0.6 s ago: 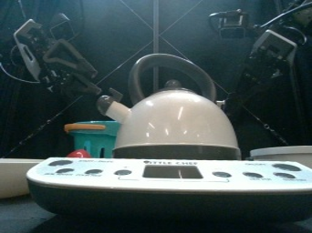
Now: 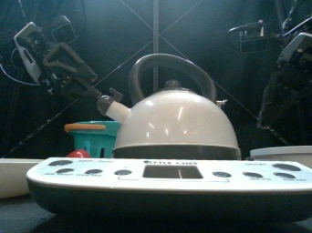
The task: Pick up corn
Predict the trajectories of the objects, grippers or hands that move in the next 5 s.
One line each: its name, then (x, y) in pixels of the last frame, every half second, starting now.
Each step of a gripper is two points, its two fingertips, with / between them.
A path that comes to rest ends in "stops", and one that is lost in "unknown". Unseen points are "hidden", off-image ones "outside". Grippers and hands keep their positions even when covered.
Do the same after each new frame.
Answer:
left gripper: (96, 78)/(100, 95) (96, 83)/(100, 99) (96, 87)/(100, 103) stops
right gripper: (259, 126)/(266, 128) (255, 110)/(261, 112) (252, 94)/(257, 96) (263, 102)/(269, 103) (279, 117)/(286, 117) (296, 143)/(305, 142) (292, 151)/(310, 149) (290, 156)/(310, 155) (289, 159)/(310, 159) (288, 163)/(310, 162) (285, 162)/(306, 162)

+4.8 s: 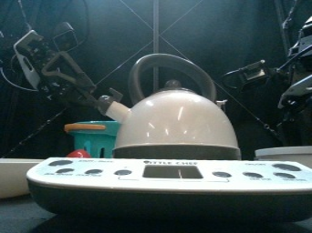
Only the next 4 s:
light gray pot: (290, 160) (286, 160) (283, 160) (280, 160) (280, 160) (283, 159) stops
right gripper: (288, 164)/(309, 164) (282, 159)/(302, 159) (277, 154)/(295, 154) (276, 148)/(293, 148) (286, 147)/(308, 146) (287, 157)/(308, 156) (285, 159)/(300, 159) (283, 154)/(294, 154) (282, 150)/(291, 151)

